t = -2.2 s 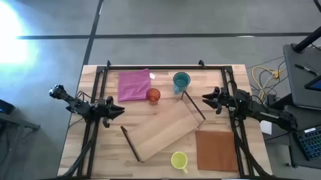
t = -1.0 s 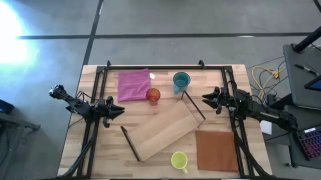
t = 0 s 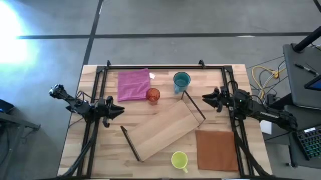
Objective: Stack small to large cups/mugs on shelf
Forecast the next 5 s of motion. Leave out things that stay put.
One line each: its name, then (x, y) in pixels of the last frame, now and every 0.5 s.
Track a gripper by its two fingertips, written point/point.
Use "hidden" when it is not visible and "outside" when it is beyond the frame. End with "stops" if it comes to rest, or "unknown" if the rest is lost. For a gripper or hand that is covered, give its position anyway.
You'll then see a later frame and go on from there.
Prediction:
yellow mug: (180, 161) (180, 161) (180, 161) (180, 161) (180, 161) (180, 161) (180, 161) (180, 161) (180, 161) (179, 160) (177, 151)
robot's left gripper: (124, 109)/(124, 111) (124, 109)/(124, 111) (122, 106)/(121, 108) (113, 91)/(112, 92) (113, 91)/(113, 93) (113, 91)/(113, 93) (115, 93)/(114, 94) (117, 95)/(117, 97) stops
robot's right gripper: (202, 99)/(202, 96) (205, 94)/(204, 92) (236, 82)/(232, 78) (223, 72)/(219, 70) (204, 69)/(201, 67) (186, 98)/(189, 94) (196, 131)/(201, 128) (191, 156)/(197, 155) (184, 161)/(190, 159) (184, 157)/(187, 156) (184, 145)/(184, 145)

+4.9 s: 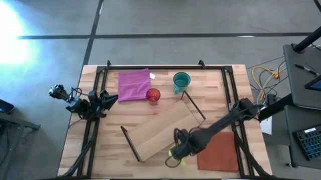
yellow mug: (177, 154) (179, 138) (181, 122) (183, 115) stops
robot's right gripper: (183, 149)/(183, 149) (188, 118)/(188, 118) (185, 110)/(185, 110) (187, 110)/(187, 110) (187, 109)/(190, 107) (180, 99)/(184, 97) (191, 77)/(196, 76) (186, 81)/(192, 80) (184, 82)/(190, 82) (186, 83)/(190, 84) (188, 83)/(189, 83)

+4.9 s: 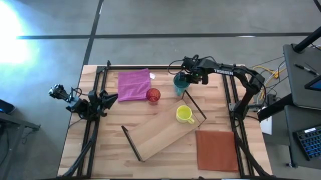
teal mug: (181, 84) (180, 83) (173, 82) (164, 89) (160, 115) (161, 123) (164, 123) (167, 122) stops
robot's right gripper: (188, 82)/(189, 82) (187, 81)/(188, 81) (183, 73)/(183, 73) (169, 83)/(169, 83) (166, 111)/(166, 111) (166, 118)/(167, 118) (170, 116)/(170, 116) (172, 115)/(172, 115) (171, 116)/(172, 116) (172, 119)/(174, 117) (172, 117)/(174, 115)

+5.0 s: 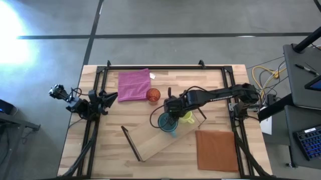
robot's right gripper: (172, 117)/(174, 115) (168, 109)/(170, 107) (167, 107)/(167, 107) (169, 113)/(169, 113) (166, 106)/(166, 106) (168, 115)/(168, 115) (165, 120)/(165, 120) (164, 119)/(164, 119) (162, 119)/(162, 119) (160, 114)/(160, 114) (168, 111)/(168, 111)

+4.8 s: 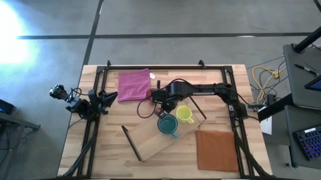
red translucent cup: (153, 96) (153, 96) (153, 96) (153, 96) (153, 96) (153, 96) (153, 96) (151, 105) (150, 121) (149, 130) (149, 131)
robot's right gripper: (167, 110)/(167, 110) (169, 113)/(170, 112) (171, 115)/(171, 114) (166, 104)/(167, 103) (158, 92)/(162, 89) (156, 94)/(160, 91) (158, 92)/(158, 92) (156, 97)/(156, 97) (148, 114)/(148, 114) (148, 123)/(148, 123) (150, 127)/(150, 127)

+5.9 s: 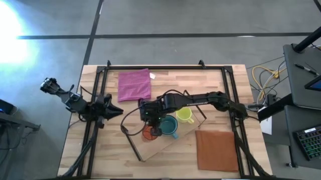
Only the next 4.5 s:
red translucent cup: (149, 132) (144, 136) stops
robot's left gripper: (123, 110)/(122, 112) (125, 111)/(124, 114) (125, 111)/(124, 114) (124, 108)/(123, 111) (115, 103)/(113, 106) (107, 107)/(103, 110) (106, 106)/(102, 109) (111, 98)/(110, 101) (101, 107)/(97, 112) (111, 108)/(109, 112)
robot's right gripper: (149, 126)/(149, 125) (148, 129)/(148, 127) (148, 129)/(148, 127) (147, 107)/(147, 105) (158, 88)/(159, 86) (155, 112)/(155, 109) (193, 98)/(193, 96) (210, 98)/(209, 97) (219, 97)/(218, 95) (214, 101)/(214, 99)

